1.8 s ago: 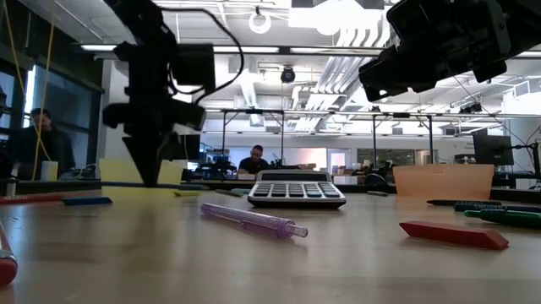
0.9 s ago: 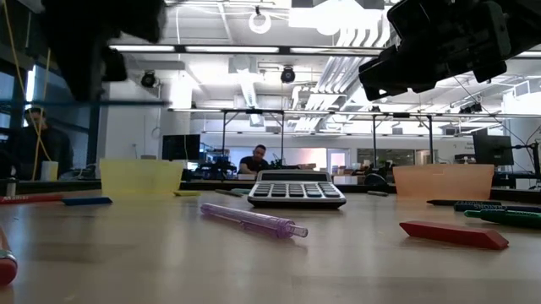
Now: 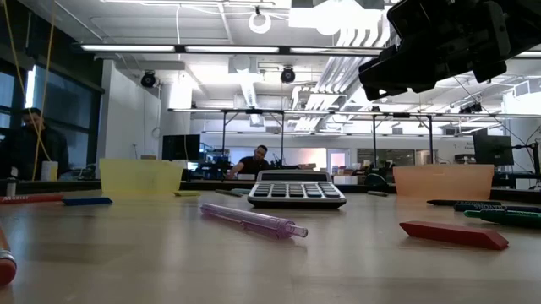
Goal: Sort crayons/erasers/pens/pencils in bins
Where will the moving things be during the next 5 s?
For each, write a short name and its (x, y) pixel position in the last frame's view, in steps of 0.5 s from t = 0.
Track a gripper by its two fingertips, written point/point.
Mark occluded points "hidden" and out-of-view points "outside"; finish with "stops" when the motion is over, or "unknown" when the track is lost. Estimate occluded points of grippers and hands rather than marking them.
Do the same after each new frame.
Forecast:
black crayon: (464, 203) (464, 203) (464, 203) (464, 203) (464, 203) (464, 203) (464, 203) (465, 203) (466, 203) (466, 203) (430, 181)
robot's left gripper: outside outside (144, 33)/(144, 33) (234, 50)/(234, 50) (237, 69)/(237, 69) (235, 73)/(235, 73) (215, 69)/(215, 69) (215, 54)/(215, 54) (214, 53)/(214, 53) (214, 54)/(214, 54) (215, 64)/(215, 64)
robot's right gripper: (363, 78)/(363, 78) (363, 78)/(363, 78) (345, 79)/(345, 79) (325, 87)/(325, 87) (331, 115)/(331, 115) (361, 143)/(361, 143) (470, 187)/(467, 187) (457, 194)/(453, 193) (455, 205)/(453, 204) (460, 212)/(458, 210) (457, 207)/(456, 207)

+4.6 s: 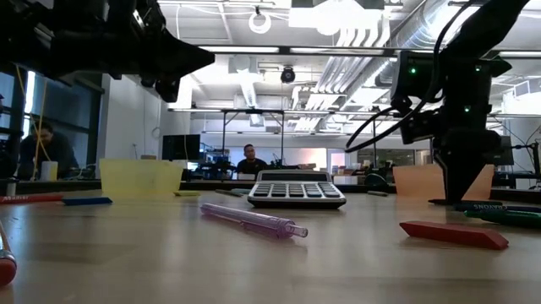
black crayon: (466, 203) (421, 176) (377, 150) (323, 103) (303, 9) (310, 2) hidden hidden (301, 33) (234, 66) (183, 109)
robot's left gripper: (214, 58)/(214, 58) (215, 67)/(215, 67) (216, 68)/(216, 68) (213, 55)/(212, 55) (239, 21)/(235, 7) (298, 8)/outside (325, 5)/outside (325, 1)/outside (313, 49)/(314, 49) (232, 86)/(232, 86) (161, 133)/(161, 133)
robot's right gripper: (460, 212)/(458, 211) (454, 203)/(454, 203) (405, 180)/(405, 181) (314, 90)/(314, 91) outside outside outside outside outside outside (319, 17)/(319, 17)

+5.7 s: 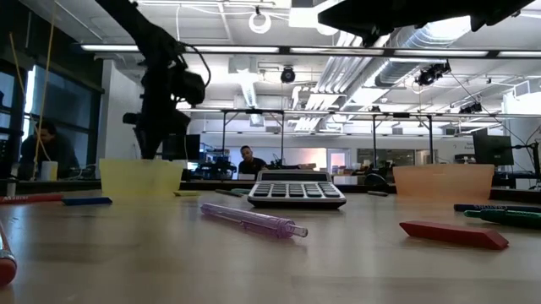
red eraser: (454, 235) (454, 235) (454, 235) (454, 235) (454, 235) (454, 235) (454, 235) (454, 235) (454, 235) (454, 235) (446, 224)
robot's left gripper: (146, 161)/(146, 161) (134, 176)/(134, 176) (132, 178)/(134, 179) (136, 156)/(138, 158) (174, 108)/(175, 108) (199, 57)/(199, 56) (182, 6)/(181, 4) (182, 9)/(181, 8) (184, 12)/(183, 11) stops
robot's right gripper: (319, 18)/(319, 18) (319, 17)/(319, 17) (319, 17)/(319, 17) (319, 17)/(319, 17) (322, 19)/(322, 19) (330, 21)/(330, 21) (367, 45)/(367, 45) (432, 75)/(430, 89) (459, 150)/(453, 165) (456, 209)/(459, 209) (464, 242)/(467, 233)

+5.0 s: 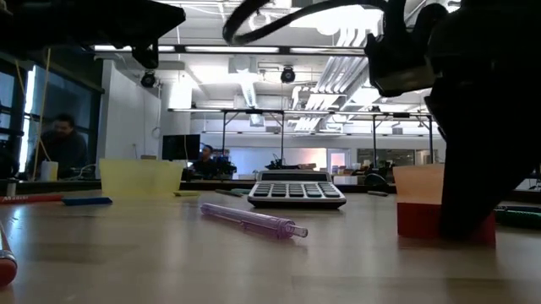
red eraser: (446, 224) (483, 172) (532, 110) hidden hidden hidden hidden hidden hidden hidden hidden
robot's left gripper: (185, 14)/(184, 12) (185, 15)/(184, 13) (185, 16)/(184, 15) (185, 17)/(184, 15) (185, 18)/(184, 16) (185, 19)/(184, 17) (185, 22)/(184, 20) (185, 24)/(184, 23) stops
robot's right gripper: (464, 242)/(467, 233) (473, 229)/(473, 229) outside outside outside outside outside outside (511, 189)/(510, 189) (526, 208)/(517, 206) (527, 215)/(521, 213)

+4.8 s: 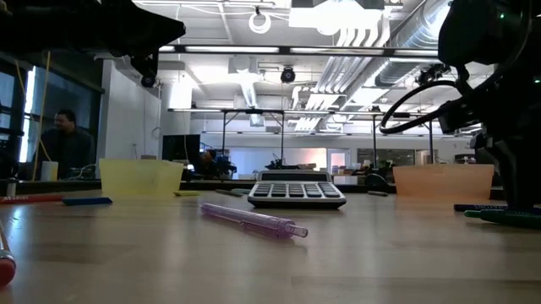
dark blue crayon: (502, 209) (500, 209) (485, 198) (388, 94) (320, 15) hidden hidden hidden hidden hidden (183, 79)
robot's left gripper: (185, 28)/(184, 26) (185, 27)/(184, 26) (185, 27)/(184, 26) (186, 15)/(185, 13) outside outside outside outside outside outside (203, 61)/(203, 61)
robot's right gripper: (525, 208)/(518, 206) (531, 222)/(524, 220) (515, 208)/(515, 208) (384, 119)/(384, 120) (302, 16)/(302, 18) outside outside outside outside/(298, 0) (296, 25)/(294, 50) (306, 103)/(306, 104)

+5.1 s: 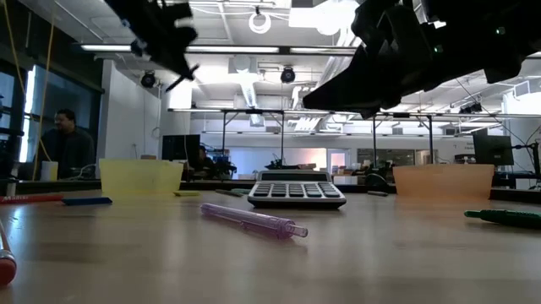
robot's left gripper: (191, 80)/(191, 80) (169, 142)/(170, 142) (153, 167)/(153, 168) (147, 166)/(150, 168) (163, 130)/(164, 131) (182, 81)/(183, 81) (159, 46)/(158, 46) (107, 16)/(104, 14) (32, 84)/outside (14, 174)/outside (8, 224)/outside
robot's right gripper: (306, 103)/(306, 103) (306, 101)/(306, 101) (302, 103)/(302, 103) (301, 106)/(301, 106) (299, 114)/(299, 114) (303, 125)/(303, 125) (305, 121)/(305, 121) (306, 121)/(306, 121) (308, 125)/(308, 126) stops

